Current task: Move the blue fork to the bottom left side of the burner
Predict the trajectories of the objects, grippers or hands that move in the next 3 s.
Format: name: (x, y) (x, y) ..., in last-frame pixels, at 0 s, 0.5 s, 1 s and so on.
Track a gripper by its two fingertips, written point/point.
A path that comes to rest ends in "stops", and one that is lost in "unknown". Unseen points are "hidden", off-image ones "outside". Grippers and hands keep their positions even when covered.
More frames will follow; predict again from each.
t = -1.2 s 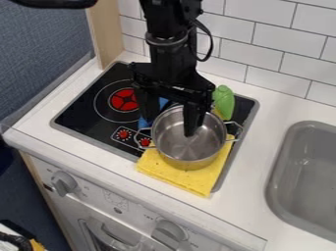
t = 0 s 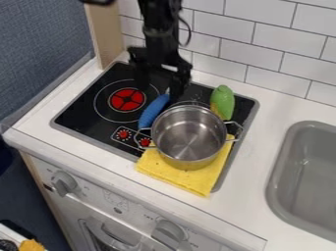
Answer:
blue-handled fork: (157, 107) (158, 107) (156, 110) (112, 108) (70, 107) (68, 115) (75, 115)
black robot gripper: (143, 91)/(174, 100) (153, 99)/(177, 106) (160, 101)/(174, 105) (119, 97)/(130, 101) (77, 98)/(88, 102) (72, 107)/(87, 112) (73, 105)/(98, 113)

